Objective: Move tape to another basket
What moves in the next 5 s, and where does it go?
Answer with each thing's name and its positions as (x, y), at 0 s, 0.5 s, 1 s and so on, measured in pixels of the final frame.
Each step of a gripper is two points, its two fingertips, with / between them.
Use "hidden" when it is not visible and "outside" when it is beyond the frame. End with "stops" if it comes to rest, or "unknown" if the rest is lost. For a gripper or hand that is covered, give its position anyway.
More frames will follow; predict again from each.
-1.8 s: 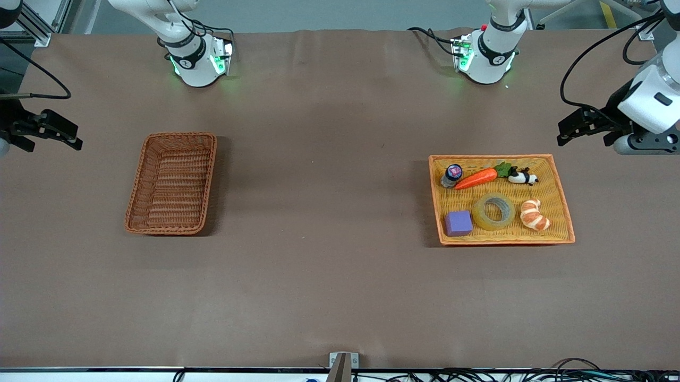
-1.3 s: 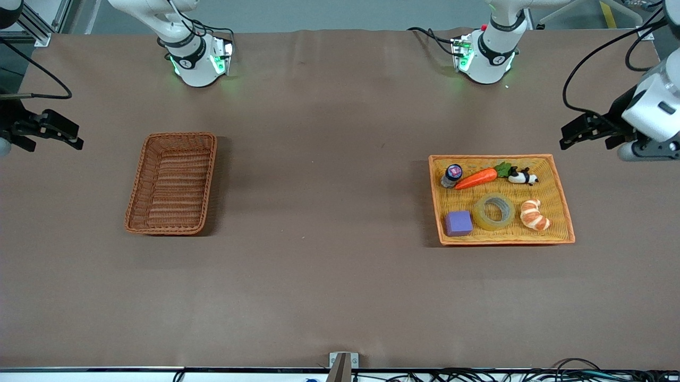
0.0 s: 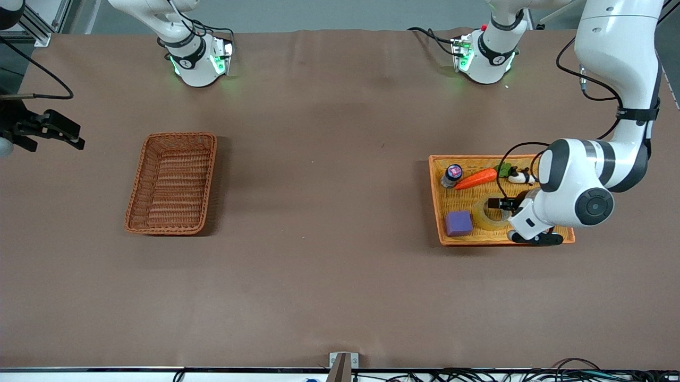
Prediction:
yellow tape roll: (493, 212) (493, 212) (493, 212) (493, 212) (492, 215) (475, 214) (438, 203) (401, 192) (356, 178) (332, 183) (322, 191)
robot's left gripper: (492, 204)/(522, 205) (494, 200)/(524, 200) (490, 203)/(518, 203) (490, 207)/(512, 207) (496, 211)/(503, 211) (508, 213)/(514, 213) (478, 203)/(485, 204) (413, 196)/(420, 198) (365, 181)/(371, 183) (329, 186)/(334, 189) (317, 186)/(335, 195)

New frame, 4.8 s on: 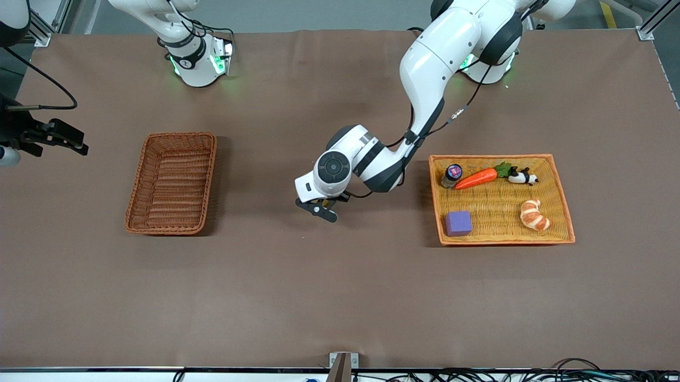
yellow tape roll: (325, 190) (319, 193) (313, 196) (313, 196) (313, 196) (313, 196) (314, 195) (300, 195) (218, 186) (169, 175) (176, 175)
robot's left gripper: (320, 190)/(329, 194) (321, 179)/(349, 191) (395, 185)/(431, 192) (473, 173)/(513, 173) (540, 173)/(580, 169) (547, 184)/(585, 178) (550, 185)/(587, 178) (543, 184)/(579, 176) (556, 176)/(597, 172) (556, 164)/(597, 162) (549, 164)/(590, 164)
robot's right gripper: (42, 152)/(85, 151) (71, 157)/(110, 154) (178, 176)/(212, 170) (251, 182)/(281, 180) (286, 186)/(313, 186) (286, 190)/(313, 190) (296, 192)/(306, 192) (289, 194)/(296, 195) (193, 191)/(200, 190) (144, 179)/(151, 177) (159, 180)/(165, 178)

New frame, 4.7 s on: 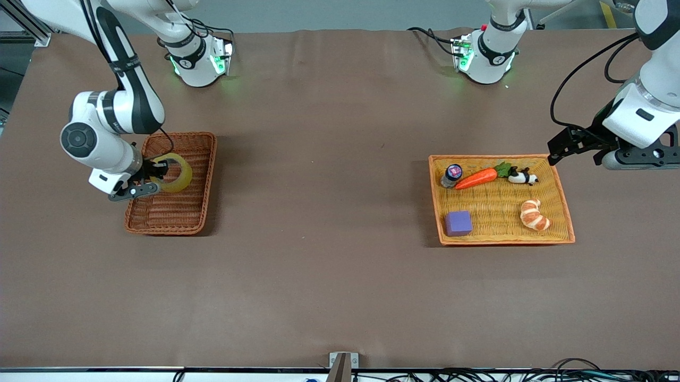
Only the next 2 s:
robot's right gripper: (153, 177)/(159, 176) (155, 183)/(168, 180) (104, 199)/(138, 193) (52, 178)/(94, 173) (26, 147)/(70, 145)

